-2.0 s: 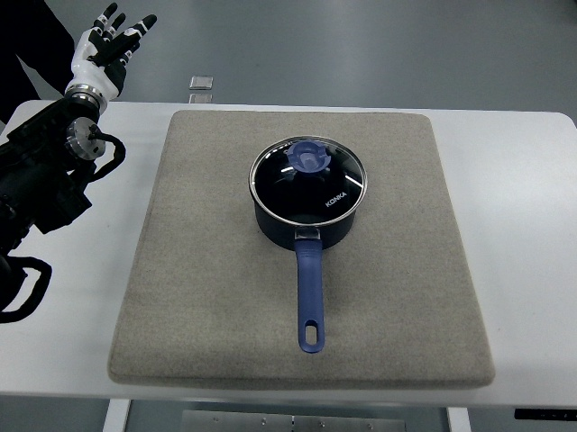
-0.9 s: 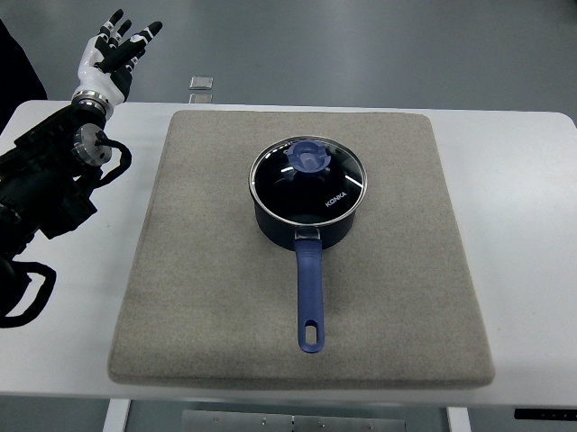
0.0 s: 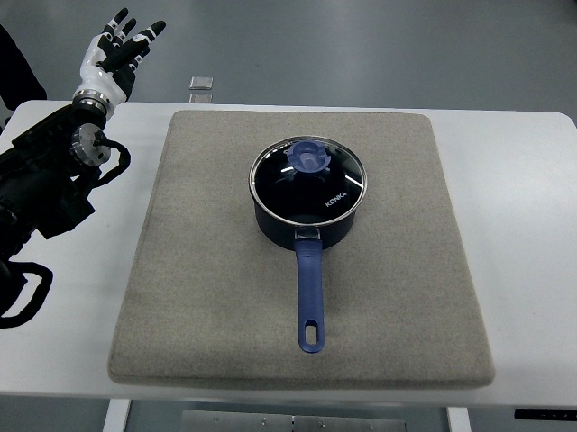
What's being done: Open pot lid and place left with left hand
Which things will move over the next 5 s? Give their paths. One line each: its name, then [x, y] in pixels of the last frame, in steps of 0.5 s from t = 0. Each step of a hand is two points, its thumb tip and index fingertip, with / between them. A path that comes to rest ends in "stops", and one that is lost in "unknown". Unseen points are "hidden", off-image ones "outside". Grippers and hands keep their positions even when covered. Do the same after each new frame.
left robot hand: [164, 23]/[126, 10] [188, 32]/[151, 10] [223, 34]/[202, 2] [253, 80]/[269, 16] [253, 136]/[326, 73] [241, 162]/[323, 122] [233, 147]/[317, 123] [251, 158]/[336, 137] [271, 170]/[354, 147] [268, 178]/[350, 156] [264, 184]/[345, 161]

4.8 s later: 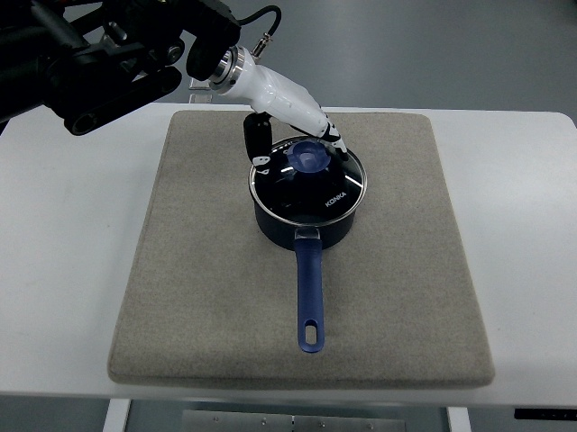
glass lid with blue knob: [308, 181] [308, 181] [308, 181] [308, 181] [308, 181] [308, 181] [308, 181] [306, 182] [313, 175] [264, 161] [215, 146]
left robot hand: [265, 182]/[346, 159] [263, 186]/[343, 163] [261, 189]/[340, 167] [270, 184]/[350, 167] [277, 177]/[349, 158] [283, 176]/[346, 159] [286, 177]/[339, 164] [285, 174]/[331, 167] [290, 165]/[336, 159] [244, 152]/[284, 143] [198, 140]/[232, 128]

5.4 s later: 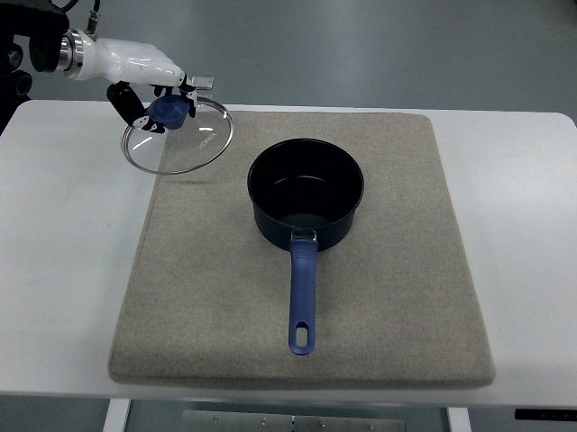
glass lid with blue knob: [178, 134] [178, 152] [178, 170] [191, 193] [195, 188] [196, 194] [200, 195] stops
left robot hand: [162, 131]/[192, 115] [163, 148]/[193, 134] [165, 165]/[194, 152] [179, 188]/[208, 177] [182, 183]/[212, 173] [183, 190]/[213, 180] [181, 191]/[229, 169] [186, 159]/[229, 134] [202, 69]/[204, 58] [202, 0]/[171, 0] [172, 4]/[133, 0]

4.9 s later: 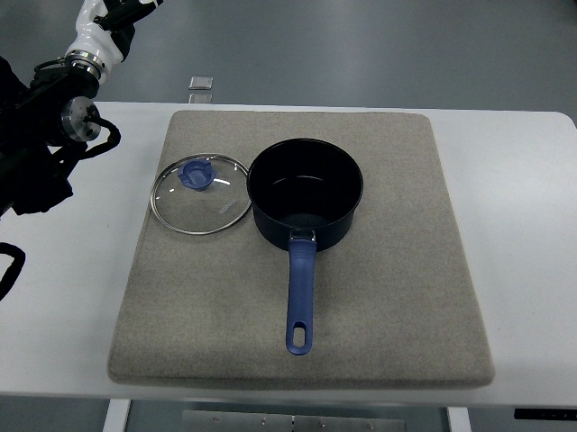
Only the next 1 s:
left robot hand: [164, 0]/[126, 0] [197, 15]/[153, 0] [184, 20]/[144, 5]

